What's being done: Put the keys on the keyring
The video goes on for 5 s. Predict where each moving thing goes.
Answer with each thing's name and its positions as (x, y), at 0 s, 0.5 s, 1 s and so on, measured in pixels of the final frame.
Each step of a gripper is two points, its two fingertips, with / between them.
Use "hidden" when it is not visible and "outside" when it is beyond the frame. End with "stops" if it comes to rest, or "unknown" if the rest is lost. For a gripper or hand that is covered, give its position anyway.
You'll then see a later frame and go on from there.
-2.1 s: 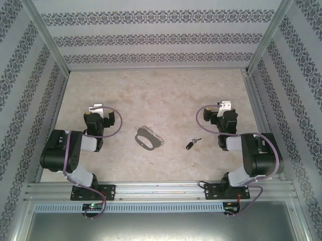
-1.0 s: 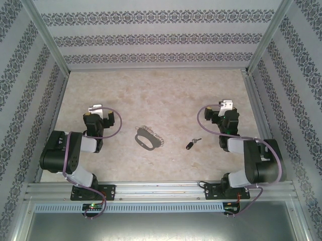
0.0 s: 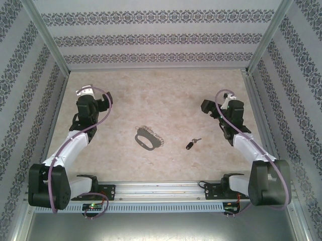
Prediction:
grey metal key holder with rings: (148, 139) (148, 139) (148, 139) (148, 139) (148, 139) (148, 139) (148, 138) (148, 138) (149, 137) (153, 128) (155, 121)
robot's left gripper: (88, 98)/(106, 94) (99, 101)/(116, 95) (118, 112)/(133, 109) (119, 118)/(134, 114) (120, 120)/(135, 115) (123, 119)/(138, 115) (124, 120)/(138, 115) (125, 120)/(139, 116) (125, 120)/(140, 116) (129, 111)/(144, 107) (143, 103)/(154, 103)
robot's right gripper: (205, 102)/(218, 107) (185, 119)/(197, 121) (176, 139)/(188, 140) (167, 140)/(177, 140) (164, 145)/(170, 145) (161, 146)/(166, 146) (160, 146)/(163, 145) (160, 145)/(162, 145) (161, 144)/(161, 144) (164, 128)/(164, 127) (165, 105)/(165, 105)

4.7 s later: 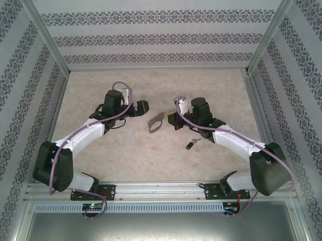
grey metal key holder with rings: (156, 123) (154, 120) (153, 117) (151, 115) (152, 115) (153, 116) (154, 118) (156, 120) (159, 121) (162, 116) (165, 111)
robot's left gripper: (134, 108)/(148, 106) (148, 98)/(156, 99) (159, 99)/(162, 101) (160, 102)/(164, 104) (161, 101)/(165, 103) (163, 102)/(167, 104) stops
robot's right gripper: (166, 117)/(166, 117) (163, 105)/(163, 105) (162, 105)/(162, 105) (164, 105)/(164, 105) (163, 106)/(164, 106) (165, 105)/(166, 105) (166, 105)/(167, 105) (166, 105)/(166, 105) (166, 104)/(167, 104) stops

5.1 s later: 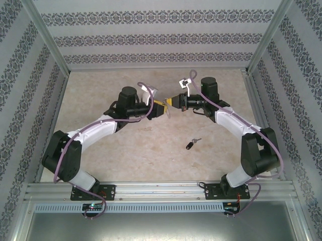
grey metal key holder with rings: (166, 109) (166, 114) (168, 114) (164, 110) (164, 111) (160, 115) stops
robot's left gripper: (165, 106)/(167, 108) (158, 102)/(163, 106) (160, 100)/(165, 104) (158, 95)/(162, 99) (160, 97)/(162, 99) (161, 98)/(162, 99) (161, 100)/(162, 101) (161, 101)/(162, 102) (162, 101)/(162, 101) (161, 101)/(161, 101) (160, 104)/(160, 104)
robot's right gripper: (167, 101)/(167, 101) (171, 102)/(171, 102) (170, 99)/(170, 99) (166, 100)/(166, 100) (165, 100)/(165, 100) (163, 100)/(163, 100) (164, 100)/(164, 100) (163, 100)/(164, 100) (165, 100)/(168, 97) (186, 98)/(192, 97) (185, 101)/(191, 101)

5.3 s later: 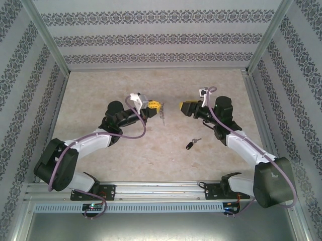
grey metal key holder with rings: (162, 114) (164, 115) (160, 128) (160, 128) (162, 128) (161, 126) (163, 123) (167, 116) (166, 107) (162, 103) (161, 104)
robot's left gripper: (160, 105)/(160, 105) (161, 106)/(161, 106) (160, 116)/(160, 116) (160, 117)/(160, 117) (161, 116)/(161, 116) (161, 116)/(161, 116) (149, 102)/(158, 112) (143, 92)/(157, 103) (147, 85)/(159, 93) (154, 88)/(160, 92) (157, 85)/(159, 87)
robot's right gripper: (180, 103)/(186, 102) (176, 103)/(181, 101) (166, 109)/(168, 106) (164, 114)/(165, 111) (163, 115)/(164, 113) (163, 115)/(163, 115) (165, 111)/(165, 111) (169, 105)/(169, 105) (170, 92)/(170, 92) (167, 89)/(167, 89) (165, 91)/(165, 91)

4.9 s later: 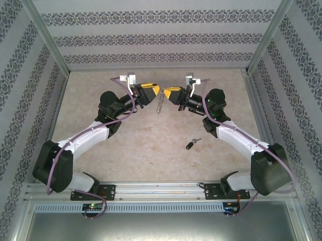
grey metal key holder with rings: (160, 103) (162, 104) (163, 105) (162, 105) (161, 106) (161, 108) (156, 116) (154, 120) (154, 116) (155, 118) (156, 118)
robot's left gripper: (156, 85)/(159, 87) (159, 87)/(160, 89) (160, 90)/(161, 91) (162, 90)/(162, 90) (162, 93)/(162, 93) (157, 95)/(157, 95) (158, 104)/(158, 104) (155, 109)/(155, 109) (151, 105)/(151, 105) (151, 106)/(151, 106) (152, 108)/(152, 108)
robot's right gripper: (165, 91)/(165, 91) (165, 89)/(165, 89) (164, 90)/(164, 90) (164, 90)/(164, 90) (167, 89)/(169, 87) (181, 96)/(185, 95) (184, 107)/(188, 106) (184, 113)/(189, 113) (185, 115)/(190, 115) (193, 126)/(200, 128) (194, 140)/(201, 143)

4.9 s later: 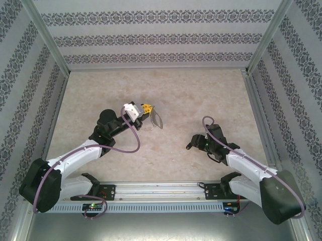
grey metal key holder with rings: (156, 118) (156, 118) (157, 121) (157, 121) (157, 120) (158, 121) (160, 122) (163, 123) (166, 125) (168, 127) (168, 128)
key with black tag: (193, 144) (193, 144) (193, 144) (193, 144) (191, 143) (188, 140) (181, 132) (175, 125) (170, 120) stops
robot's left gripper: (152, 107)/(152, 107) (153, 109)/(153, 109) (154, 110)/(154, 110) (155, 111)/(155, 111) (156, 111)/(156, 111) (158, 113)/(158, 113) (161, 113)/(161, 113) (164, 114)/(164, 114) (165, 115)/(165, 115) stops
robot's right gripper: (193, 140)/(201, 143) (193, 138)/(199, 141) (192, 140)/(198, 143) (193, 141)/(196, 142) (194, 141)/(194, 141) (188, 129)/(188, 129) (177, 114)/(178, 114) (174, 115)/(174, 115) (172, 114)/(172, 114) (169, 114)/(169, 114) (169, 113)/(169, 113)

